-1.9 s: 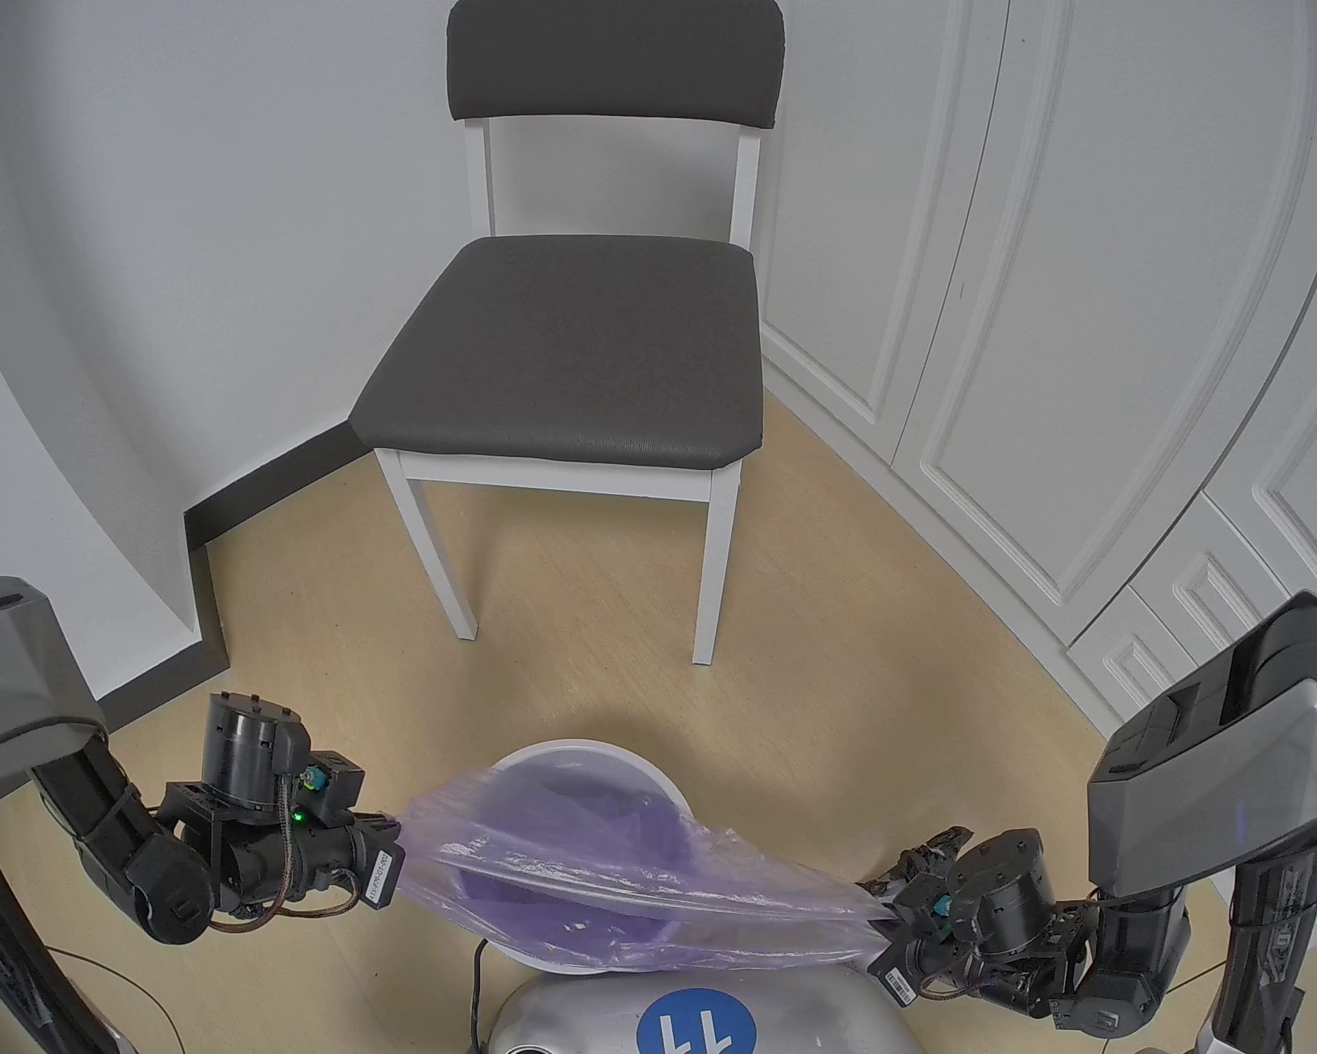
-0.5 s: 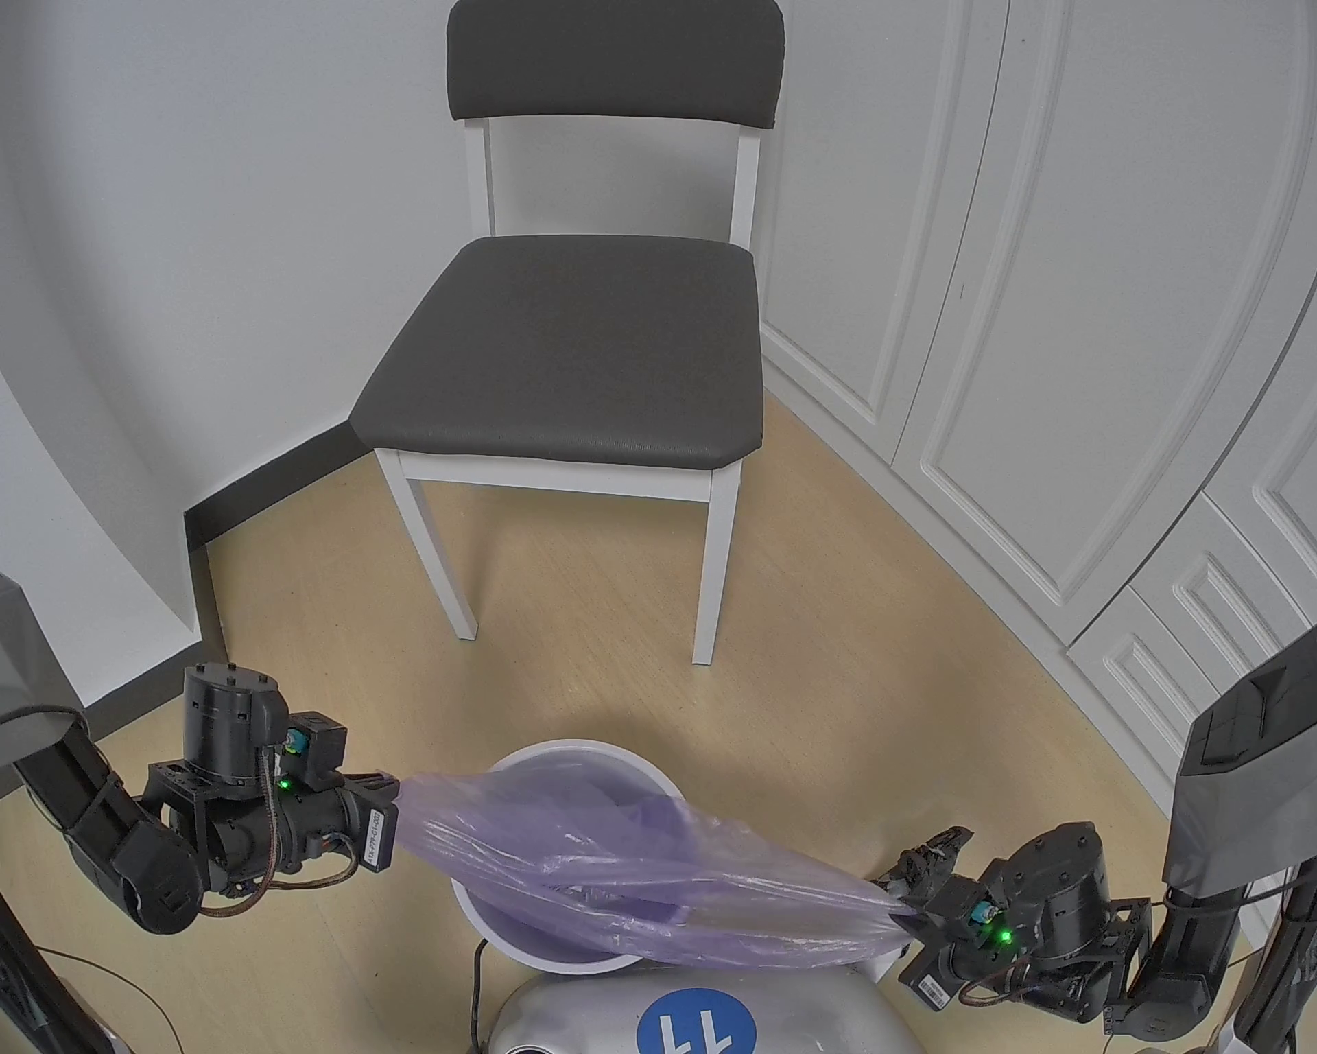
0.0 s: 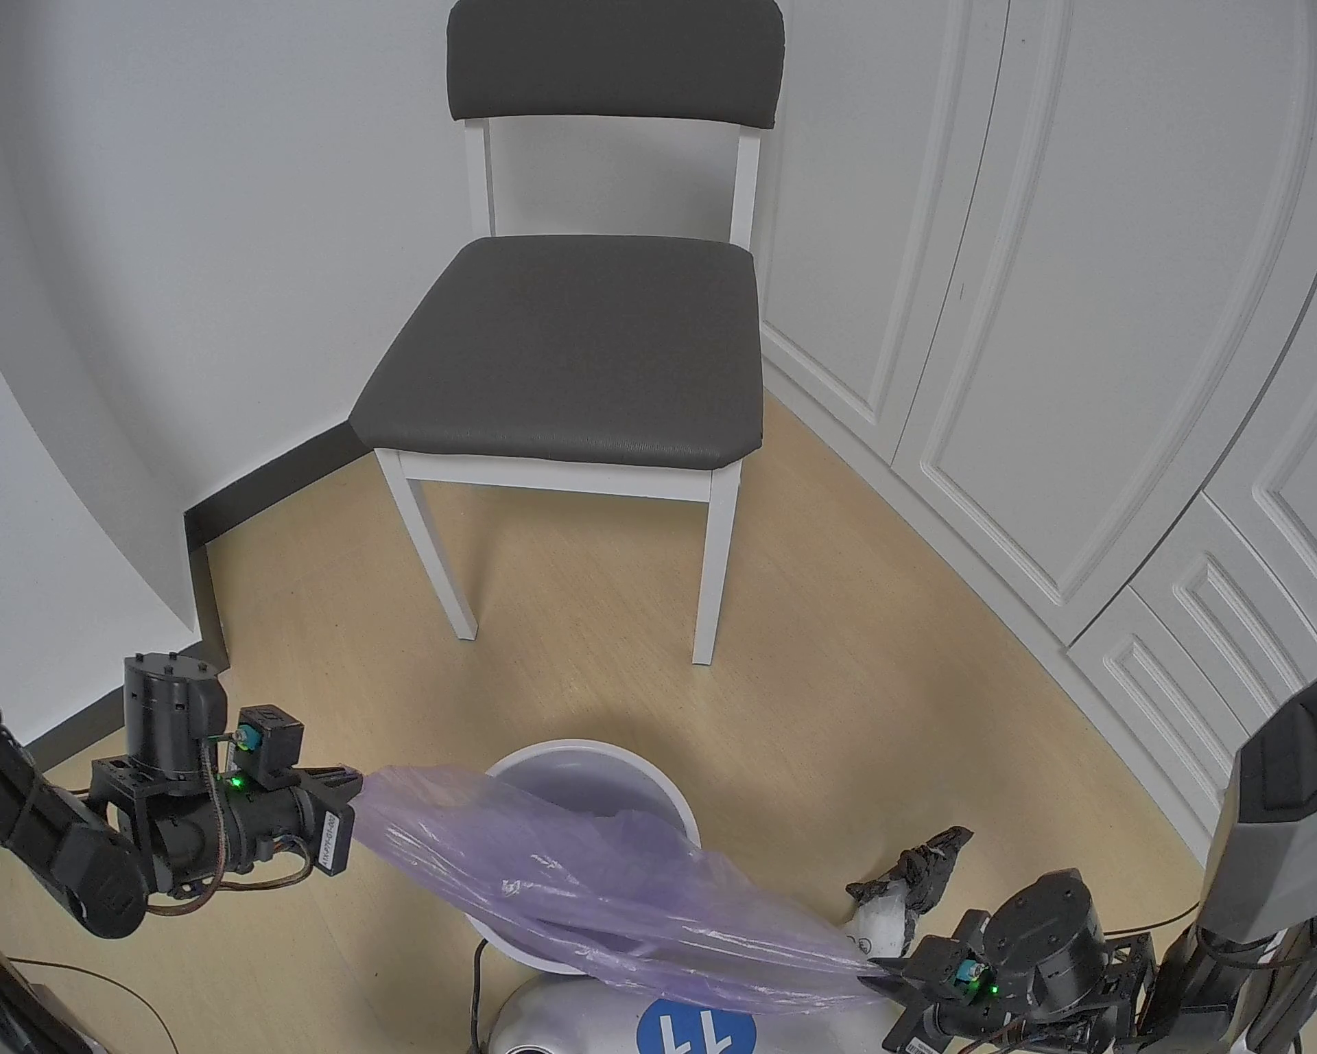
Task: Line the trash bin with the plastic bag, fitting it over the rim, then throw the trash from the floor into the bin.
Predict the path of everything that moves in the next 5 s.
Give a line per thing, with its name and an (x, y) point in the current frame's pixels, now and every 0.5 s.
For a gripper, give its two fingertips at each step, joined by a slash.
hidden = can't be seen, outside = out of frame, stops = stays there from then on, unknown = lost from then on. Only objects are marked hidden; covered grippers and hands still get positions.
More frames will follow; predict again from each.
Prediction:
purple plastic bag: (609, 891) (564, 916) (576, 916) (593, 891) (581, 913) (574, 929) (584, 920) (595, 912) (594, 911) (589, 922) (582, 922)
robot's left gripper: (353, 781)/(359, 784) (323, 789)/(328, 793) (370, 800)/(374, 804) (418, 796)/(423, 798) (364, 823)/(369, 826) (324, 822)/(329, 826) (360, 841)/(364, 845) (371, 808)/(376, 811) (378, 792)/(383, 795) (369, 826)/(374, 830) (365, 818)/(369, 822)
robot's right gripper: (867, 974)/(871, 969) (832, 1031)/(835, 1026) (799, 1010)/(803, 1006) (794, 930)/(798, 927) (813, 1004)/(817, 1000) (813, 1049)/(816, 1044) (805, 1038)/(809, 1034) (815, 990)/(818, 986) (824, 1000)/(828, 996) (831, 1021)/(838, 1011) (793, 1038)/(862, 949)

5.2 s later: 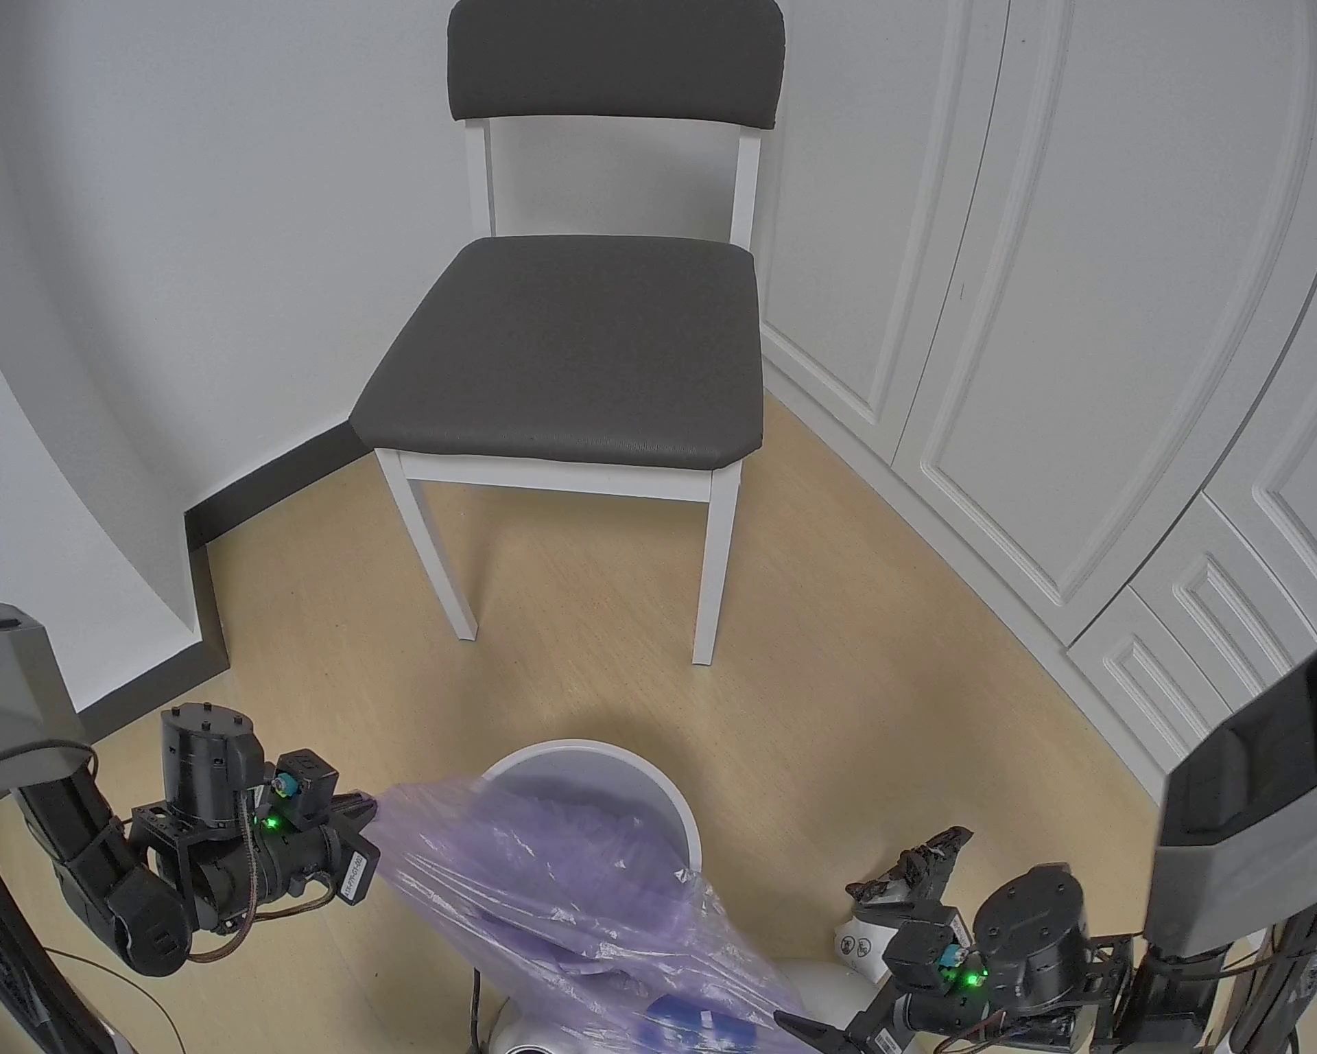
purple plastic bag: (578, 918) (576, 920) (578, 922) (578, 922) (578, 922) (578, 922) (578, 922) (578, 922) (578, 922) (575, 916) (560, 892)
robot's left gripper: (367, 806)/(372, 809) (367, 818)/(399, 842) (345, 821)/(430, 889) (345, 825)/(430, 894) (347, 802)/(434, 869) (346, 805)/(433, 871) (346, 808)/(433, 875) (347, 808)/(433, 875) (347, 808)/(434, 875) (347, 808)/(433, 874) (341, 797)/(429, 865)
robot's right gripper: (786, 1018)/(861, 920) (678, 1025)/(754, 923) (629, 981)/(713, 901) (639, 984)/(721, 909) (657, 945)/(663, 939) (654, 966)/(682, 938) (626, 986)/(704, 913) (657, 932)/(662, 928) (635, 966)/(715, 893) (658, 939)/(701, 901) (646, 875)/(650, 872)

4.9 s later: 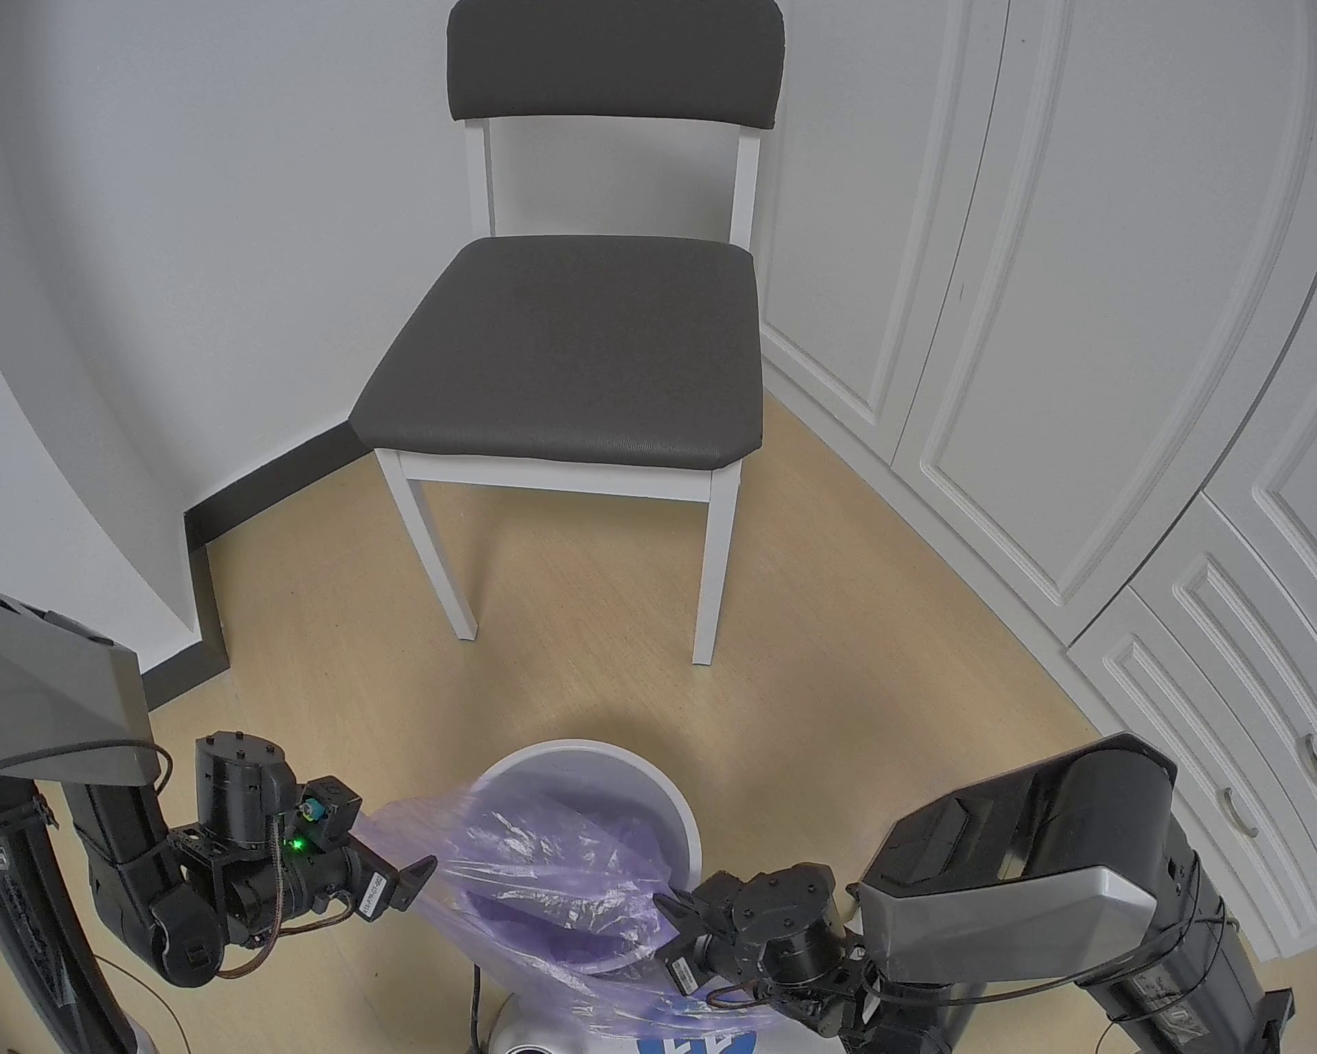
purple plastic bag: (564, 902) (543, 854) (568, 832) (592, 810) (611, 793) stops
robot's left gripper: (342, 798)/(429, 865) (360, 812)/(448, 887) stops
robot's right gripper: (659, 897)/(663, 894) (597, 749)/(603, 748) (648, 651)/(653, 652) (711, 692)/(716, 692) (758, 769)/(763, 768) (702, 793)/(802, 756) (609, 957)/(694, 877) (597, 981)/(670, 912) (587, 942)/(668, 873) (575, 932)/(655, 875) (610, 891)/(615, 888)

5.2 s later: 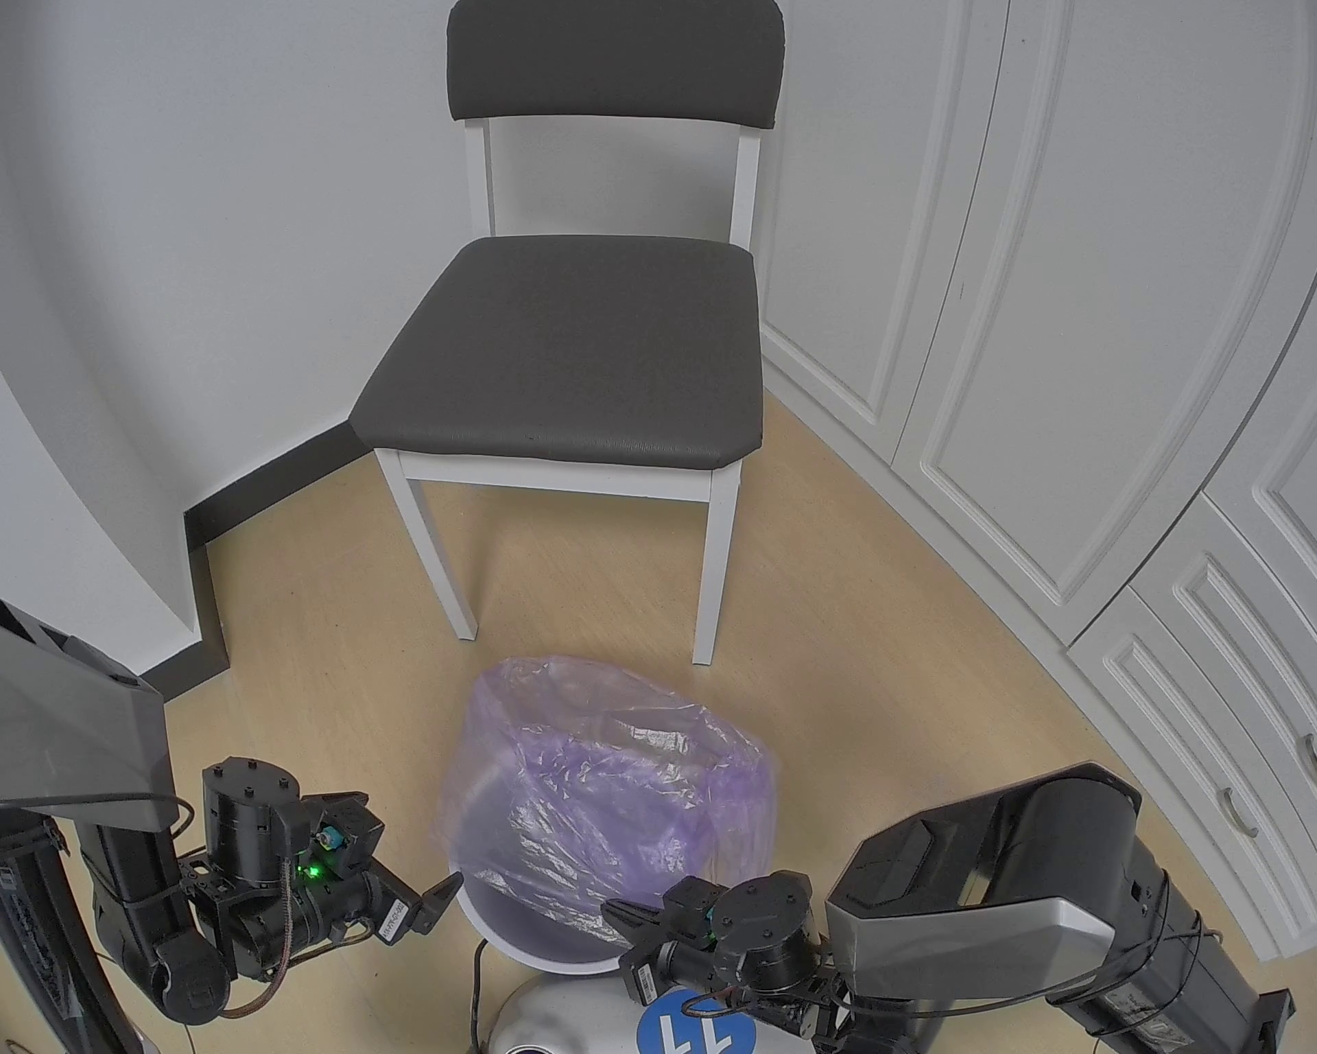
purple plastic bag: (609, 799) (608, 799) (606, 799) (606, 801) (607, 805) (607, 805) (607, 805) (601, 821) (594, 841) (584, 863) (570, 881)
robot's left gripper: (364, 806)/(454, 881) (364, 806)/(454, 881) (364, 804)/(454, 879) (363, 794)/(455, 869) (365, 790)/(457, 865) (365, 790)/(457, 865) (368, 794)/(459, 869) (366, 793)/(458, 867) (364, 787)/(457, 862) (360, 779)/(454, 854) (369, 777)/(463, 852)
robot's right gripper: (606, 907)/(610, 904) (554, 929)/(638, 874) (567, 905)/(614, 877) (598, 910)/(603, 907) (596, 1008)/(600, 1005) (515, 951)/(604, 893) (498, 884)/(589, 843) (543, 879)/(563, 870) (559, 921)/(564, 918) (541, 1017)/(545, 1013) (504, 1019)/(589, 956)

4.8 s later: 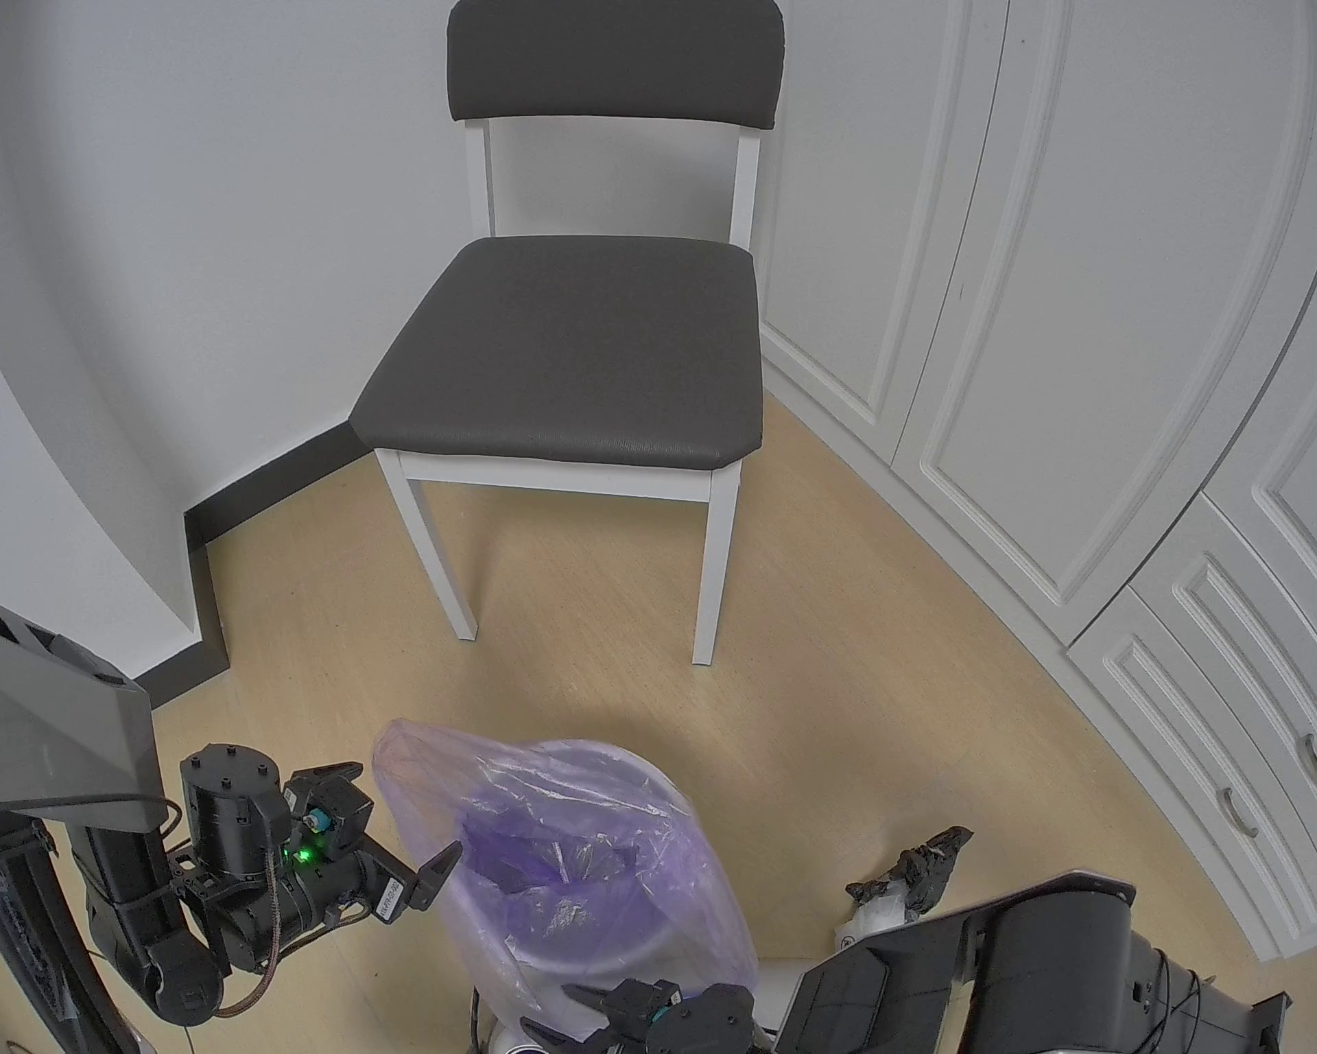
purple plastic bag: (572, 881) (568, 881) (564, 875) (579, 858) (585, 845) (589, 832) (589, 828) (589, 831) (590, 839) (588, 847) (584, 849)
robot's left gripper: (359, 776)/(453, 851) (391, 772)/(491, 837) (415, 764)/(520, 819) (422, 768)/(527, 823) (429, 767)/(532, 820) (420, 750)/(524, 790) (414, 777)/(516, 804) (375, 755)/(470, 765) (390, 781)/(478, 786) (386, 833)/(472, 839) (375, 819)/(462, 825)
robot's right gripper: (527, 1020)/(562, 993) (512, 967)/(608, 900) (604, 857)/(704, 806) (646, 777)/(746, 739) (668, 688)/(767, 668) (649, 731)/(749, 704) (678, 770)/(776, 728) (751, 812)/(833, 765) (774, 834)/(850, 798) stops

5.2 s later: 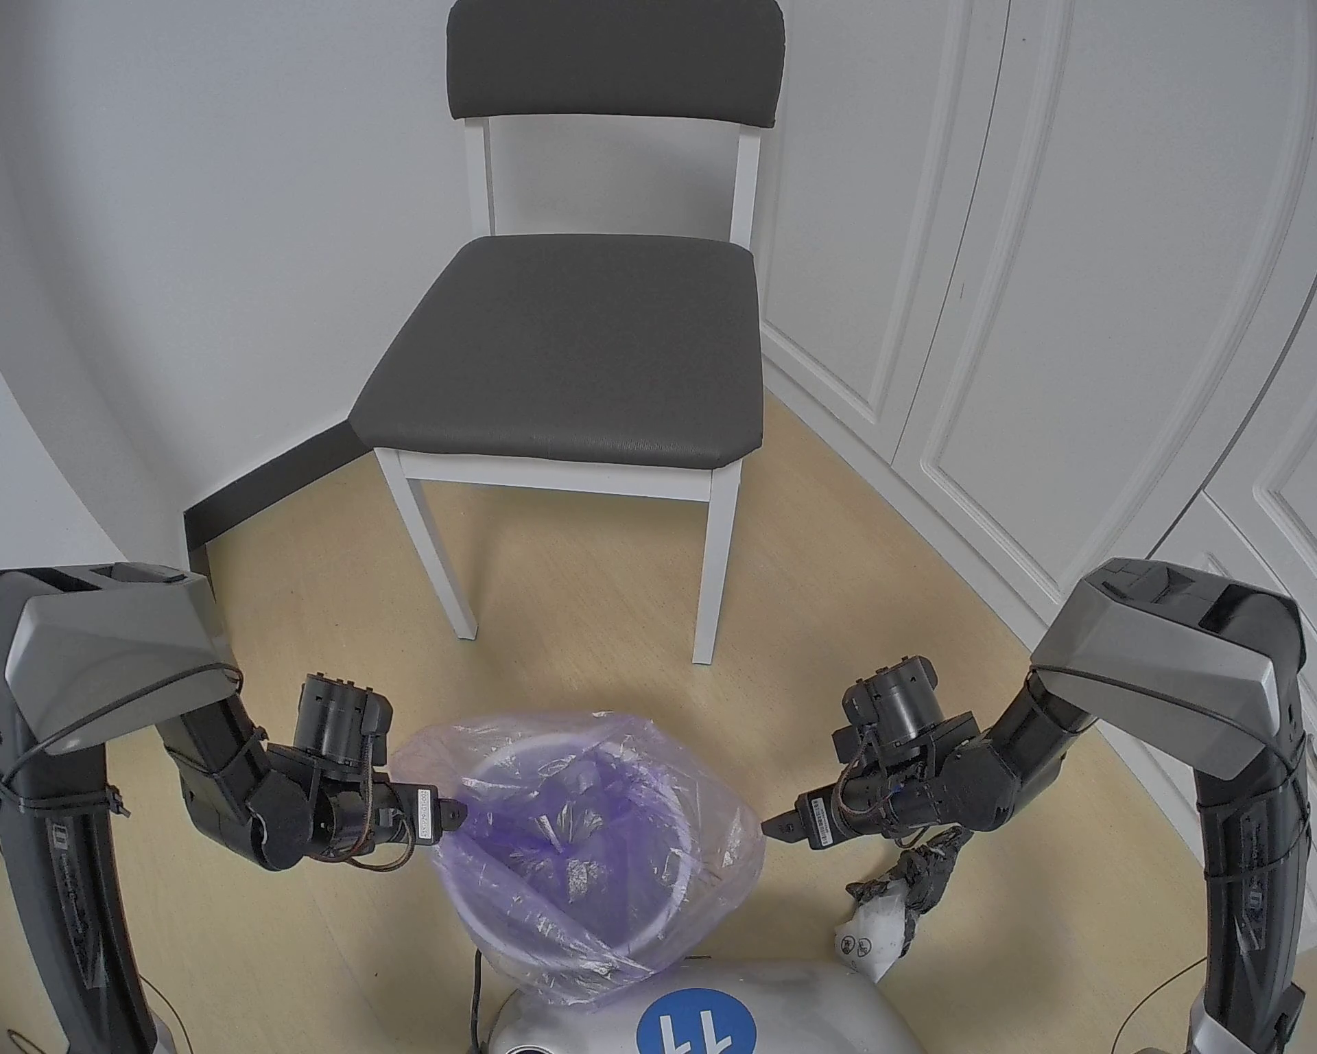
robot's left gripper: (371, 805)/(460, 812) (349, 807)/(435, 843) (375, 862)/(454, 913) (390, 860)/(470, 907) (397, 823)/(482, 855) (385, 821)/(470, 850) (408, 854)/(484, 907) (410, 861)/(480, 917) (412, 847)/(483, 900) (402, 859)/(461, 926) (400, 842)/(456, 911)
robot's right gripper: (769, 827)/(850, 799) (760, 855)/(840, 811) (743, 883)/(823, 832) (755, 848)/(836, 802) stops

